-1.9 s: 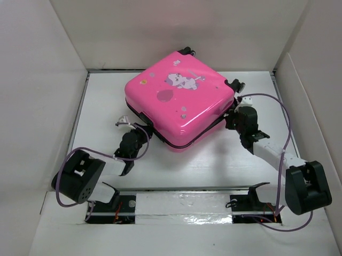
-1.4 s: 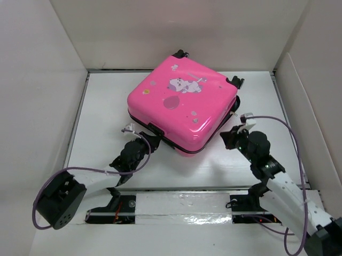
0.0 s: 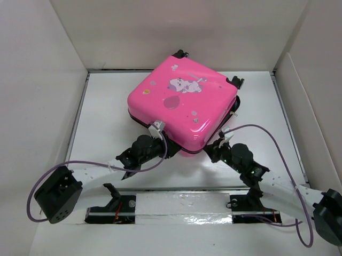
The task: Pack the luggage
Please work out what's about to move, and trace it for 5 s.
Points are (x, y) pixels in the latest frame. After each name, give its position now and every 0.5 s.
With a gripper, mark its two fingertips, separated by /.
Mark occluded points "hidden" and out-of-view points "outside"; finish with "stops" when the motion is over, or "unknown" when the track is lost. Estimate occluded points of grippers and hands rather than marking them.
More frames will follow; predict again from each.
pink hard-shell suitcase: (184, 103) (188, 101) (189, 99) (189, 99) (189, 99) (189, 99) (189, 100) (190, 104) (192, 105) (201, 107) (220, 111)
robot's left gripper: (177, 146)/(180, 147) (185, 146)/(187, 146) (173, 139)/(183, 141) (144, 131)/(149, 129) (148, 134)/(157, 131) (154, 136)/(160, 133) (128, 113)/(135, 107) (128, 85)/(134, 78) (141, 98)/(147, 92) (136, 115)/(142, 109) (156, 125)/(165, 122)
robot's right gripper: (202, 147)/(202, 147) (194, 157)/(194, 157) (186, 151)/(186, 151) (191, 153)/(191, 153) (191, 154)/(191, 154) (189, 155)/(189, 155) (189, 154)/(189, 154) (197, 158)/(197, 158) (190, 156)/(190, 156) (169, 147)/(169, 147) (208, 155)/(208, 155)

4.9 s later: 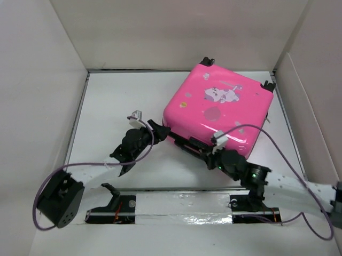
pink hard-shell suitcase: (219, 110) (224, 114) (213, 114) (213, 114) (213, 114) (198, 106) (194, 103) (201, 103) stops
robot's left gripper: (161, 130)/(169, 127) (159, 97)/(170, 92) (139, 112)/(149, 106) (135, 113)/(145, 106) (144, 107)/(154, 101) (141, 119)/(150, 114) (136, 126)/(145, 121) (160, 133)/(168, 131) (157, 130)/(159, 129) (163, 139)/(165, 139) (170, 141)/(171, 141)
robot's right gripper: (199, 153)/(199, 153) (214, 160)/(214, 160) (162, 152)/(162, 152) (215, 121)/(215, 121) (274, 125)/(274, 125) (245, 105)/(245, 105) (229, 89)/(235, 89) (213, 124)/(213, 124) (201, 151)/(207, 148) (199, 147)/(205, 145) (200, 148)/(200, 148)

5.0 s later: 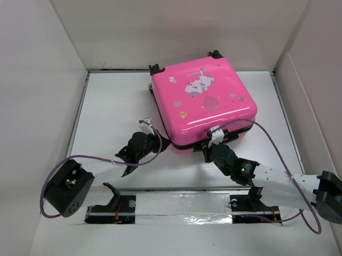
pink hard-shell suitcase: (203, 103) (209, 108) (214, 109) (216, 109) (218, 108) (219, 108) (221, 109) (223, 107) (227, 107) stops
robot's left gripper: (170, 141)/(171, 141) (166, 137)/(168, 137) (176, 136)/(178, 136) (177, 138)/(179, 139) (178, 141)/(180, 141) (179, 141)/(180, 141) (179, 141)/(180, 141) (179, 139)/(181, 139) (185, 140)/(187, 140) (174, 130)/(182, 129) (167, 69)/(179, 62)
robot's right gripper: (200, 148)/(200, 148) (194, 152)/(194, 152) (210, 151)/(210, 151) (209, 153)/(215, 151) (213, 153)/(218, 152) (215, 152)/(215, 152) (226, 152)/(226, 152) (206, 153)/(207, 153) (200, 154)/(200, 154) (194, 160)/(194, 160) (202, 156)/(202, 156)

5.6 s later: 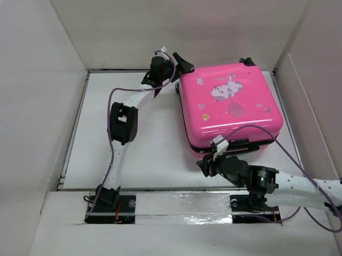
pink hard-shell suitcase: (229, 107) (221, 108) (208, 108) (196, 107) (194, 107) (195, 107) stops
robot's left gripper: (183, 74)/(194, 66) (186, 70)/(188, 65) (147, 90)/(148, 85) (133, 91)/(135, 86) (136, 97)/(138, 91) (138, 97)/(139, 91) (138, 92)/(139, 86) (139, 87)/(140, 81) (140, 102)/(140, 96) (141, 97)/(141, 91) (141, 96)/(141, 90)
robot's right gripper: (197, 161)/(204, 156) (203, 160)/(210, 156) (212, 155)/(221, 151) (215, 147)/(220, 144) (214, 154)/(216, 152) (210, 161)/(215, 157) (210, 161)/(215, 157) (212, 159)/(214, 158) (214, 160)/(216, 159) (210, 157)/(215, 154) (210, 155)/(211, 154)

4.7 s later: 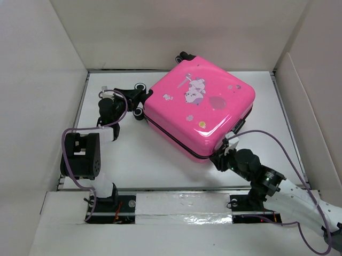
robot's left gripper: (141, 96)/(141, 90) (141, 95)/(141, 89) (133, 99)/(136, 87) (157, 125)/(157, 125) (185, 145)/(186, 145) (195, 145)/(196, 145) (156, 126)/(168, 124) (131, 96)/(142, 84) (140, 96)/(148, 85) (145, 91)/(148, 83) (135, 110)/(139, 104)
robot's right gripper: (210, 156)/(213, 154) (210, 155)/(210, 155) (211, 155)/(211, 155) (210, 158)/(210, 158) (207, 160)/(207, 160) (201, 159)/(201, 159) (190, 154)/(190, 154) (190, 155)/(190, 155) (190, 157)/(190, 157) (191, 157)/(191, 157) (197, 158)/(197, 158)

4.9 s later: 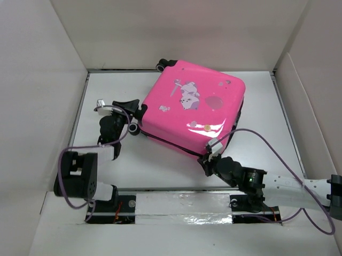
pink hard-shell suitcase: (191, 108) (203, 114) (220, 115) (231, 113) (233, 112) (234, 111) stops
robot's left gripper: (135, 107)/(139, 100) (155, 125)/(161, 123) (177, 138)/(184, 136) (205, 138)/(215, 139) (145, 88)/(159, 82) (164, 86)/(177, 92) (172, 82)/(182, 90) (174, 83)/(183, 90) (139, 96)/(140, 95) (160, 69)/(175, 74) (177, 75)/(189, 83)
robot's right gripper: (198, 159)/(198, 159) (172, 160)/(172, 160) (183, 163)/(183, 163) (214, 161)/(214, 161) (213, 159)/(213, 159) (212, 159)/(212, 159) (211, 158)/(211, 158) (211, 157)/(211, 157) stops

